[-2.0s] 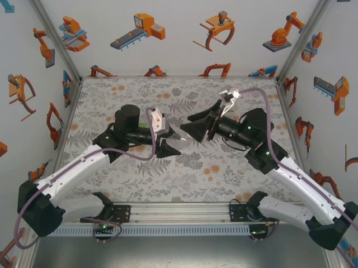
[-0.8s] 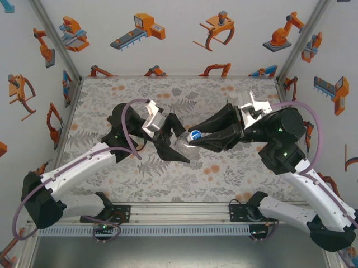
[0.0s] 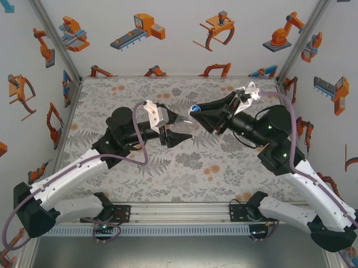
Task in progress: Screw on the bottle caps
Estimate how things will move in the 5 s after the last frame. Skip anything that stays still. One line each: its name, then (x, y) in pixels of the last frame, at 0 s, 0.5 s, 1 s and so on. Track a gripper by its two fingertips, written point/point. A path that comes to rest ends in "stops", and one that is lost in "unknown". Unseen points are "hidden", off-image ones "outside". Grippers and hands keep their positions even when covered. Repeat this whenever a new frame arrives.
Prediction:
clear plastic bottle: (185, 123) (183, 111) (185, 114) (187, 125) (189, 136) (190, 139) (189, 135) (189, 131) (187, 114) (191, 104) (193, 110)
blue and white bottle cap: (195, 109) (192, 99) (194, 102) (195, 113) (196, 123) (197, 125) (196, 121) (196, 117) (195, 102) hidden hidden
robot's left gripper: (188, 117)/(191, 131) (181, 109)/(189, 120) (186, 114)/(192, 124) (195, 132)/(193, 145) (196, 139)/(191, 153) (197, 140)/(191, 155) (197, 140)/(192, 155) (195, 130)/(194, 145) (190, 111)/(196, 123) (190, 101)/(200, 111) (196, 105)/(204, 116)
robot's right gripper: (198, 102)/(202, 96) (197, 91)/(203, 89) (197, 95)/(204, 91) (195, 109)/(199, 98) (192, 124)/(191, 112) (190, 125)/(189, 115) (190, 126)/(189, 116) (190, 115)/(192, 106) (192, 92)/(198, 88) (199, 81)/(206, 81) (199, 86)/(210, 83)

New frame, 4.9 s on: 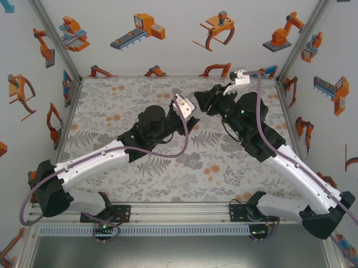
clear plastic bottle: (192, 106) (197, 126) (197, 143) (197, 146) (198, 142) (199, 133) (201, 121) (202, 109) (199, 108) (204, 128) (203, 137)
blue and white bottle cap: hidden (208, 111) (204, 130) (205, 133) (205, 128) hidden hidden hidden hidden (213, 116) (211, 123)
robot's left gripper: (195, 104)/(203, 114) (202, 120)/(204, 134) (204, 140)/(198, 155) (205, 144)/(198, 158) (205, 143)/(198, 158) (205, 123)/(205, 138) (202, 109)/(208, 120) (201, 109)/(209, 119) (203, 107)/(210, 118) (210, 126)/(208, 138) (210, 141)/(202, 153)
robot's right gripper: (201, 84)/(208, 83) (204, 102)/(213, 89) (198, 121)/(199, 108) (196, 129)/(194, 117) (195, 128)/(194, 118) (198, 103)/(202, 95) (206, 86)/(214, 84) (214, 85)/(221, 88) (209, 87)/(222, 87) (213, 112)/(221, 101) (209, 132)/(212, 117)

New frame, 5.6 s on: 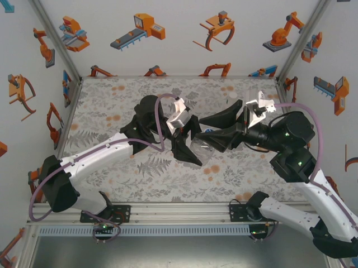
clear plastic bottle: (202, 147) (202, 147) (203, 145) (201, 127) (198, 119) (202, 114) (204, 112) stops
blue and white bottle cap: (209, 133) (209, 132) (209, 130) (211, 115) hidden hidden hidden hidden hidden hidden (206, 102)
robot's left gripper: (210, 147)/(201, 159) (210, 147)/(201, 159) (212, 144)/(204, 157) (205, 120)/(207, 133) (195, 109)/(203, 127) (179, 113)/(190, 129) (163, 118)/(176, 132) (150, 124)/(165, 136) (150, 124)/(165, 135) (143, 119)/(161, 124) (141, 122)/(158, 122)
robot's right gripper: (203, 125)/(205, 112) (201, 129)/(202, 115) (200, 124)/(202, 116) (206, 102)/(212, 97) (201, 94)/(208, 90) (197, 86)/(204, 84) (198, 88)/(205, 86) (201, 91)/(207, 90) (200, 92)/(209, 90) (200, 86)/(210, 84) (212, 87)/(223, 85)

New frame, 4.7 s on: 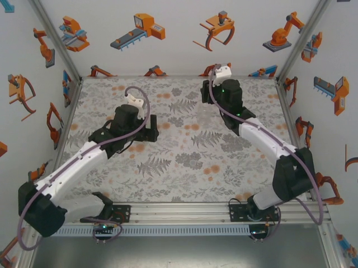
bottle with green label: hidden (142, 130) (142, 130) (142, 130) (142, 130) (142, 129) (140, 125) (136, 124) (133, 128) (137, 133) (138, 133)
robot's left gripper: (140, 121)/(157, 123) (139, 122)/(155, 122) (138, 123)/(152, 123) (140, 126)/(152, 126) (142, 126)/(151, 126) (142, 126)/(151, 126) (139, 120)/(148, 120) (132, 116)/(141, 120) (134, 124)/(142, 134) (138, 128)/(144, 139) (138, 128)/(144, 139)
robot's right gripper: (203, 81)/(214, 79) (220, 96)/(231, 94) (236, 111)/(248, 109) (241, 117)/(254, 116) (242, 119)/(255, 118) (234, 122)/(246, 120) (217, 127)/(227, 125) (204, 136)/(211, 135) (191, 143)/(198, 142) (191, 148)/(199, 146) (188, 152)/(196, 151)

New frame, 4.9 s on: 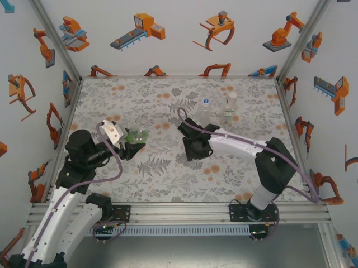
bottle with green label: (138, 133) (138, 133) (138, 134) (138, 133) (140, 135) (142, 137) (145, 141) (152, 153) (158, 161) (159, 163) (159, 165)
translucent bottle cap: (193, 162) (193, 162) (193, 162) (193, 162) hidden hidden hidden (186, 151) (182, 153) (176, 157) (173, 160)
robot's left gripper: (138, 128)/(144, 139) (138, 128)/(145, 139) (138, 129)/(145, 139) (138, 128)/(145, 138) (138, 129)/(145, 139) (140, 128)/(146, 138) (148, 134)/(152, 145) (155, 146)/(157, 159) (160, 155)/(160, 168) (162, 157)/(161, 169) (161, 159)/(161, 171)
robot's right gripper: (188, 151)/(197, 150) (186, 153)/(194, 152) (187, 155)/(195, 154) (187, 155)/(195, 153) (188, 155)/(195, 154) (188, 154)/(194, 153) (181, 140)/(187, 138) (180, 145)/(183, 138) (176, 156)/(176, 146) (170, 163)/(168, 153) (168, 164)/(166, 155)

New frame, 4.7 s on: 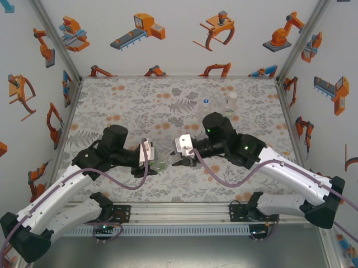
bottle with green label: (159, 164) (158, 165) (159, 166) (159, 167) (155, 163) (151, 157) (148, 153) (150, 154) (157, 161) (161, 165) (162, 166)
robot's left gripper: (162, 157)/(161, 170) (161, 160)/(160, 172) (161, 161)/(160, 173) (162, 162)/(160, 175) (160, 160)/(159, 173) (154, 150)/(157, 162) (151, 146)/(155, 157) (155, 147)/(158, 158) (160, 153)/(161, 166) (165, 161)/(164, 173) (165, 162)/(163, 174)
robot's right gripper: (169, 164)/(167, 154) (168, 165)/(166, 156) (167, 166)/(165, 156) (167, 168)/(165, 159) (166, 166)/(164, 156) (160, 143)/(164, 138) (164, 134)/(169, 137) (160, 132)/(169, 134) (170, 144)/(177, 129) (173, 169)/(170, 152) (171, 168)/(168, 154)

